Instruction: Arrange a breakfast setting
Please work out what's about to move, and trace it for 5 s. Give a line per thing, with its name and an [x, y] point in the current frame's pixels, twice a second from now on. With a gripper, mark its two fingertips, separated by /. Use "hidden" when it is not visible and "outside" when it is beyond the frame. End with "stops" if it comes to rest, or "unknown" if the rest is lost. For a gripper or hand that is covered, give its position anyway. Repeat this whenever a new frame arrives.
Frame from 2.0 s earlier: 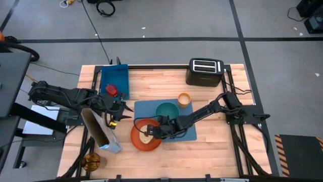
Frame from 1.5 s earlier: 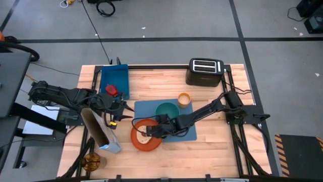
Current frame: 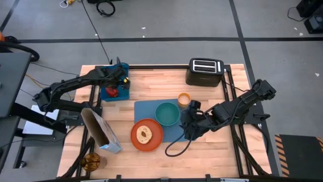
red apple: [112, 91] [112, 91] hidden hidden hidden [112, 91] [111, 91] [111, 90] [116, 81] [131, 83] [139, 97]
robot's left gripper: [115, 85]/[124, 86] [106, 92]/[115, 88] [109, 93]/[117, 88] [110, 93]/[115, 91] [108, 94]/[117, 88] [106, 95]/[115, 89] [105, 95]/[115, 89] [107, 94]/[116, 90] [109, 87]/[118, 83] [131, 76]/[139, 80] [139, 94]/[147, 101]
robot's right gripper: [180, 125]/[182, 112] [187, 125]/[188, 111] [198, 124]/[198, 111] [198, 119]/[197, 106] [198, 117]/[197, 104] [198, 118]/[197, 105] [198, 118]/[197, 105] [198, 119]/[197, 106] [200, 115]/[198, 101] [198, 115]/[197, 101] [194, 122]/[192, 107]

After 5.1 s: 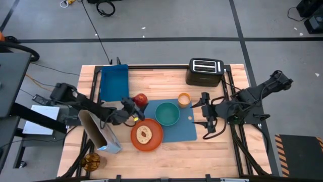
robot's left gripper: [141, 96]/[148, 103] [142, 98]/[149, 104] [141, 98]/[149, 104] [141, 98]/[149, 105] [142, 99]/[149, 106] [142, 98]/[150, 106] [143, 97]/[151, 105] [144, 93]/[152, 103] [148, 88]/[154, 101] [137, 116]/[132, 133] [117, 139]/[110, 155]
robot's right gripper: [193, 122]/[191, 108] [187, 125]/[186, 111] [185, 125]/[184, 111] [184, 123]/[184, 109] [184, 123]/[184, 109] [184, 124]/[184, 110] [185, 125]/[184, 111] [185, 126]/[184, 112] [183, 123]/[182, 109] [183, 122]/[182, 108] [182, 118]/[181, 103]

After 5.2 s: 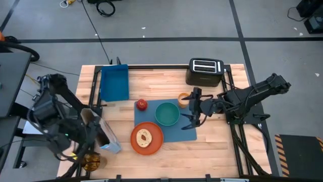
light blue cereal bag: [101, 131] [101, 131] [103, 129] [107, 122] [115, 111] [121, 107] [123, 104] [127, 100] [130, 100] [145, 98] [175, 97]
robot's left gripper: [107, 140]/[100, 154] [99, 140]/[93, 151] [106, 136]/[103, 141] [111, 130]/[111, 130] [109, 112]/[109, 112] [108, 102]/[108, 102] [108, 100]/[108, 100] [114, 100]/[114, 100] [116, 99]/[116, 100] [107, 86]/[106, 94] [112, 91]/[112, 101]
robot's right gripper: [181, 113]/[182, 100] [175, 117]/[178, 103] [159, 130]/[163, 116] [159, 132]/[162, 118] [150, 136]/[154, 122] [141, 124]/[144, 109] [142, 131]/[142, 114] [140, 115]/[144, 99] [143, 109]/[144, 100] [155, 108]/[157, 103] [194, 105]/[194, 100]

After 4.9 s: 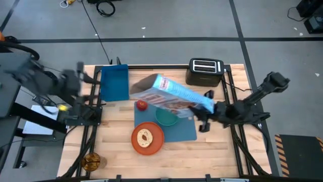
light blue cereal bag: [171, 97] [193, 99] [194, 101] [195, 103] [195, 104] [191, 104] [188, 103] [190, 104] [188, 107] [185, 106] [183, 106]
robot's left gripper: [107, 86]/[106, 97] [131, 110]/[131, 118] [137, 115]/[137, 123] [138, 107]/[140, 114] [138, 103]/[141, 110] [139, 101]/[141, 109] [140, 101]/[142, 108] [141, 103]/[142, 111] stops
robot's right gripper: [188, 106]/[189, 101] [209, 104]/[209, 99] [218, 104]/[216, 99] [216, 106]/[215, 101] [209, 107]/[209, 102] [204, 106]/[204, 101] [203, 103]/[203, 99] [205, 104]/[205, 100] [204, 107]/[203, 103] [201, 107]/[200, 102] [199, 106]/[199, 101]

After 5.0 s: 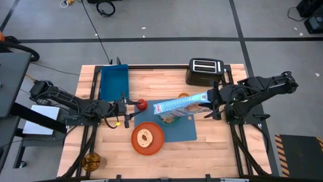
light blue cereal bag: [183, 106] [184, 105] [188, 104] [187, 104] [186, 104] [188, 103] [190, 102] [187, 104] [187, 105] [191, 104] [195, 104]
robot's left gripper: [142, 104]/[143, 111] [142, 104]/[143, 111] [142, 103]/[143, 111] [142, 102]/[143, 110] [144, 103]/[144, 111] [144, 103]/[144, 110] [144, 103]/[144, 111] [144, 103]/[144, 111] [144, 103]/[144, 111] [148, 106]/[149, 114] [149, 107]/[149, 115]
robot's right gripper: [199, 106]/[199, 101] [200, 105]/[200, 101] [204, 105]/[204, 100] [202, 105]/[202, 100] [202, 105]/[202, 100] [203, 104]/[203, 99] [205, 103]/[205, 99] [202, 105]/[202, 100] [201, 104]/[201, 100] [203, 105]/[202, 100] [208, 104]/[207, 100]

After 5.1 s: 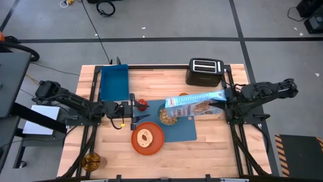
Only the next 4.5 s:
light blue cereal bag: [195, 104] [201, 101] [203, 93] [201, 89] [198, 88] [195, 84] [162, 90] [142, 95] [131, 100] [123, 104]
robot's left gripper: [150, 107]/[150, 115] [149, 103]/[150, 112] [154, 95]/[155, 107] [175, 89]/[175, 102] [189, 85]/[189, 95] [186, 88]/[186, 89] [154, 85]/[154, 85] [122, 103]/[122, 104] [111, 108]/[111, 108] [115, 106]/[115, 106]
robot's right gripper: [208, 104]/[208, 100] [215, 102]/[214, 98] [217, 97]/[217, 92] [216, 98]/[215, 93] [211, 97]/[210, 91] [206, 100]/[206, 89] [202, 101]/[204, 86] [193, 98]/[197, 83] [176, 104]/[181, 89] [171, 107]/[176, 92]

